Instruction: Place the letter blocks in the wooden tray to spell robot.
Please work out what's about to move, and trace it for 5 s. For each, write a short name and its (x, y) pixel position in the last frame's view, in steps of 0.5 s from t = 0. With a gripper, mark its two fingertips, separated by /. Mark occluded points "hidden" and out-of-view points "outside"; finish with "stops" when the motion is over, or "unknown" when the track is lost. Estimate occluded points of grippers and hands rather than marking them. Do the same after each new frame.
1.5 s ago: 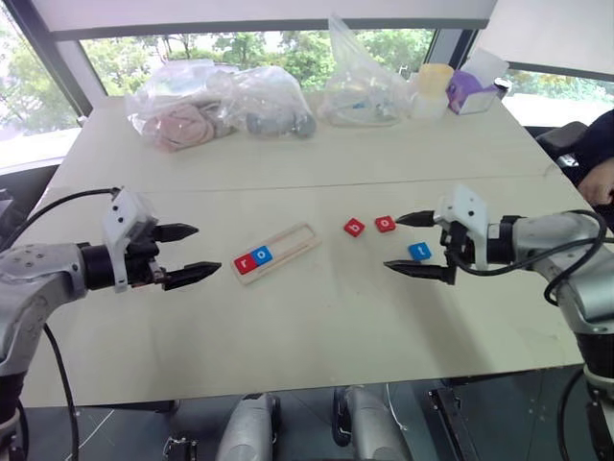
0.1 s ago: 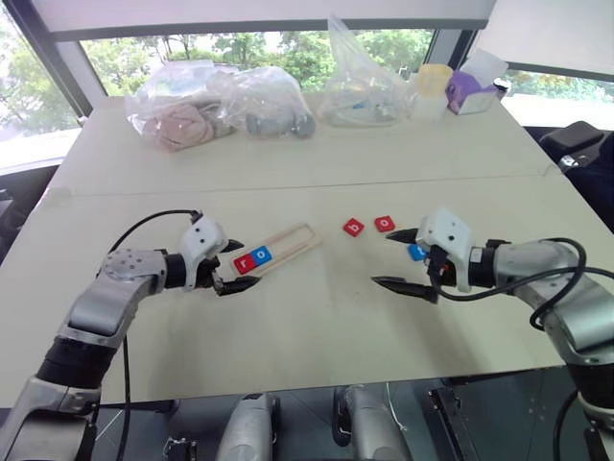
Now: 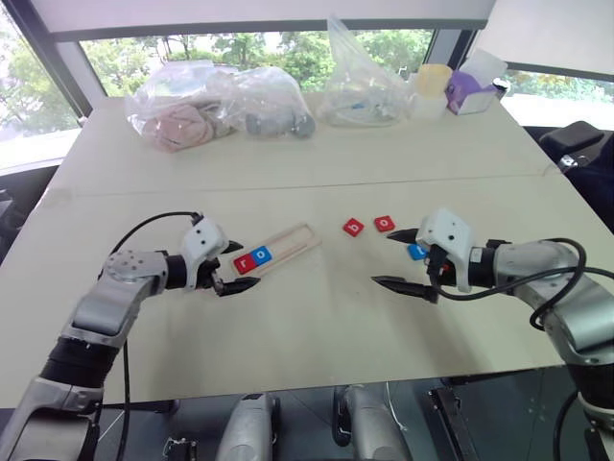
wooden tray: (276, 254) (278, 257) (279, 261) (291, 281) (302, 293) (307, 298) stops
red letter r block: (245, 264) (246, 267) (247, 270) (256, 287) (266, 293) stops
blue letter o block: (261, 255) (262, 259) (264, 263) (274, 281) (285, 290) (289, 294) stops
red letter b block: (353, 228) (353, 228) (353, 228) (353, 228) (353, 228) (353, 228) (353, 228) (353, 228) (350, 228) (365, 227) (405, 255)
left gripper: (244, 247)/(261, 279) (246, 251)/(262, 281) (249, 255)/(264, 284) (262, 270)/(272, 304) (276, 277)/(282, 313) (283, 278)/(286, 319) (283, 259)/(286, 304) (259, 242)/(270, 291) (255, 240)/(270, 290) (255, 240)/(270, 289) (269, 245)/(282, 293)
right gripper: (386, 236)/(370, 278) (386, 235)/(370, 276) (387, 234)/(370, 275) (388, 232)/(370, 274) (388, 230)/(370, 272) (387, 229)/(370, 271) (377, 225)/(359, 267) (356, 212)/(329, 237) (351, 220)/(332, 239) (367, 222)/(354, 233) (405, 248)/(394, 258)

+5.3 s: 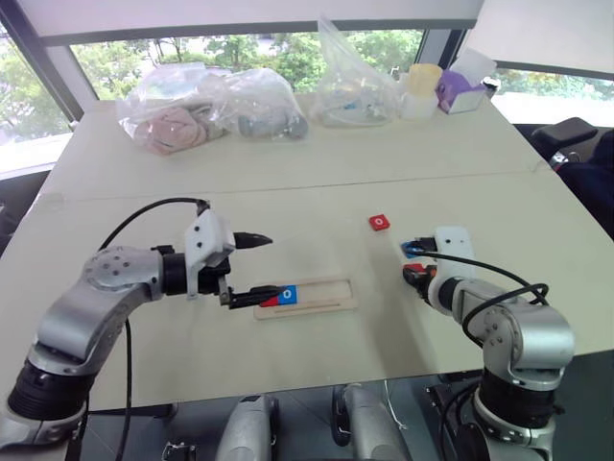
red letter b block: (413, 270) (398, 279) (399, 282) (399, 283) (398, 282) (396, 281) (371, 282) (330, 285) (310, 287) (307, 292) (307, 292)
left gripper: (273, 240)/(287, 287) (275, 238)/(290, 285) (275, 237)/(289, 284) (271, 235)/(285, 281) (266, 237)/(280, 284) (260, 240)/(274, 287) (252, 246)/(267, 294) (242, 257)/(257, 306) (238, 260)/(252, 309) (238, 259)/(253, 308) (238, 255)/(254, 303)
right gripper: (413, 261)/(402, 272) (399, 270)/(387, 278) (411, 258)/(392, 283) (403, 264)/(391, 303) (398, 267)/(392, 297) (393, 269)/(393, 291) (368, 271)/(368, 292) (327, 274)/(327, 295) (306, 277)/(307, 298) (304, 279)/(306, 302) (303, 276)/(306, 310)

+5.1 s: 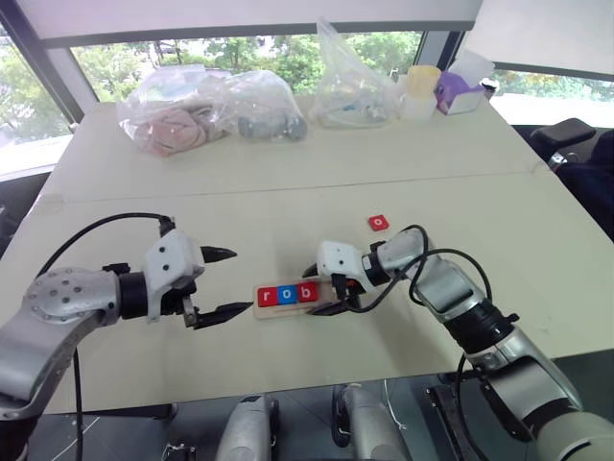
red letter o block: (379, 223) hidden (379, 223) (379, 224) (397, 254) (402, 272) (403, 277) (403, 282) (401, 283) (384, 282) (341, 285)
left gripper: (238, 254)/(254, 303) (240, 253)/(256, 302) (249, 250)/(263, 299) (250, 251)/(265, 299) (253, 255)/(268, 303) (253, 256)/(267, 304) (254, 258)/(267, 306) (254, 259)/(267, 307) (257, 256)/(270, 305) (257, 254)/(270, 303) (252, 263)/(265, 310)
right gripper: (302, 276)/(306, 312) (332, 209)/(319, 242) (365, 209)/(355, 228) (375, 215)/(366, 227) (394, 245)/(386, 257) (398, 261)/(391, 278) (396, 265)/(394, 293) (394, 268)/(398, 307) (396, 265)/(400, 302) (385, 272)/(386, 293) (341, 274)/(344, 295)

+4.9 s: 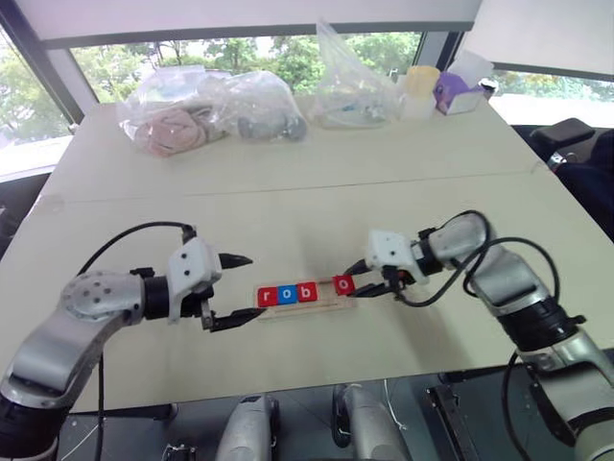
wooden tray: (307, 298) (307, 298) (307, 298) (309, 296) (310, 296) (310, 296) (310, 296) (310, 296) (310, 296) (312, 290) (314, 283)
red letter r block: (270, 296) (270, 296) (270, 296) (274, 287) (275, 285) (275, 285) (275, 285) (275, 285) (275, 285) (277, 279) (279, 272)
blue letter o block: (289, 294) (289, 294) (289, 294) (293, 289) (294, 288) (294, 288) (294, 288) (294, 288) (294, 288) (296, 282) (298, 276)
red letter b block: (307, 292) (307, 292) (307, 292) (312, 291) (314, 291) (314, 291) (314, 291) (314, 291) (314, 291) (316, 285) (318, 279)
red letter o block: (343, 284) (331, 288) (328, 289) (333, 293) (335, 294) (335, 294) (335, 294) (335, 294) (335, 294) (336, 288) (337, 282)
left gripper: (253, 261)/(267, 308) (247, 270)/(260, 318) (244, 273)/(258, 321) (246, 271)/(260, 319) (248, 269)/(262, 317) (259, 255)/(272, 303) (263, 261)/(275, 310) (260, 259)/(272, 307) (260, 256)/(273, 303) (262, 253)/(276, 300) (263, 250)/(278, 296)
right gripper: (343, 274)/(346, 295) (332, 276)/(334, 298) (326, 273)/(330, 303) (327, 250)/(332, 290) (359, 220)/(352, 261) (386, 223)/(360, 255) (407, 236)/(393, 252) (382, 249)/(365, 279) (368, 256)/(349, 294) (370, 249)/(351, 286) (370, 243)/(356, 283)

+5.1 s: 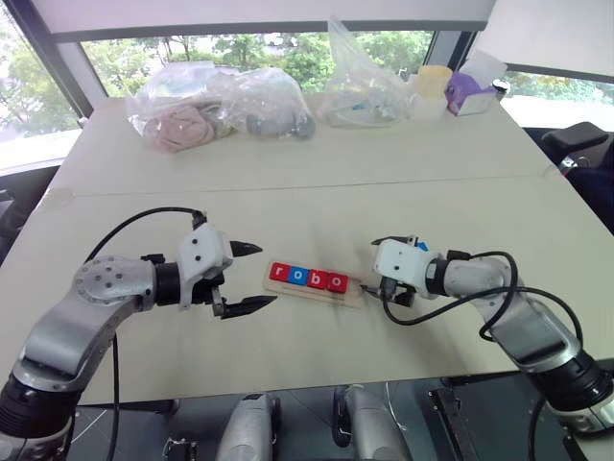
blue letter t block: (417, 251) (417, 251) (417, 251) (417, 251) (415, 251) (412, 251) (410, 255) (404, 275) (400, 290) stops
right gripper: (370, 243)/(359, 285) (365, 245)/(352, 286) (350, 242)/(339, 284) (357, 240)/(345, 282) (376, 241)/(364, 272) (396, 242)/(385, 261) (407, 246)/(398, 257) (402, 266)/(393, 278) (402, 272)/(387, 294) (419, 263)/(413, 303) (405, 268)/(407, 311)

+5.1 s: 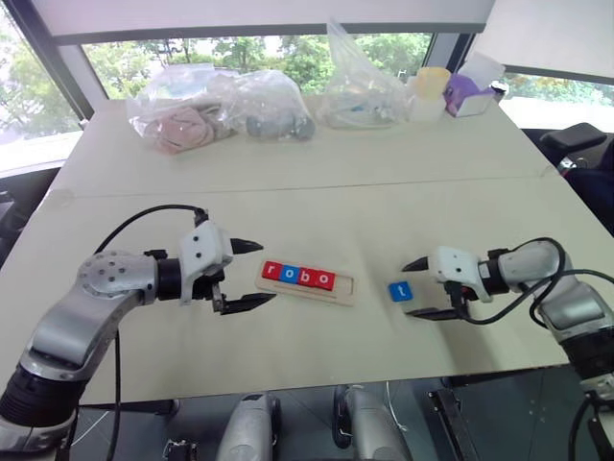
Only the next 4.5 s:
blue letter t block: (399, 290) (384, 283) (345, 280) (342, 282) (344, 282) (343, 285) (343, 285) (343, 285) (343, 285) (340, 279)
right gripper: (401, 270)/(404, 313) (386, 273)/(386, 294) (347, 269)/(349, 291) (345, 272)/(345, 293) (348, 271)/(348, 294) (349, 275)/(347, 297) (351, 262)/(347, 292) (353, 249)/(346, 287) (352, 256)/(346, 297) (349, 251)/(341, 289)

